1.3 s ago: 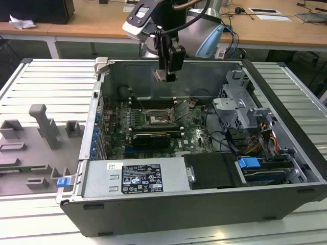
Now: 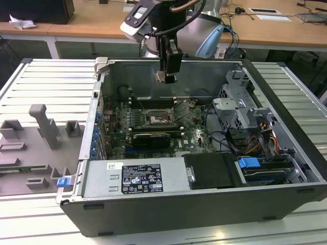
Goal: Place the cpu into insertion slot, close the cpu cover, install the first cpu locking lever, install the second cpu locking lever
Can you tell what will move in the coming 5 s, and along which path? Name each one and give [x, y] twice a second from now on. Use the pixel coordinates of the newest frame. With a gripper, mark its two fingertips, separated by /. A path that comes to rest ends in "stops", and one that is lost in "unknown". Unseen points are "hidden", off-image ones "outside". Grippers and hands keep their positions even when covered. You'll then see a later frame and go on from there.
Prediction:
square silver CPU: [163, 77] [163, 78] [163, 80] [163, 81] [163, 83] [163, 86] [163, 88] [163, 90] stops
gripper: [169, 86]/[165, 75] [169, 87]/[165, 76] [169, 88]/[165, 77] [168, 90]/[165, 80] [168, 92]/[164, 81] [168, 94]/[164, 84] [168, 97]/[164, 86] [167, 99]/[164, 88] stops

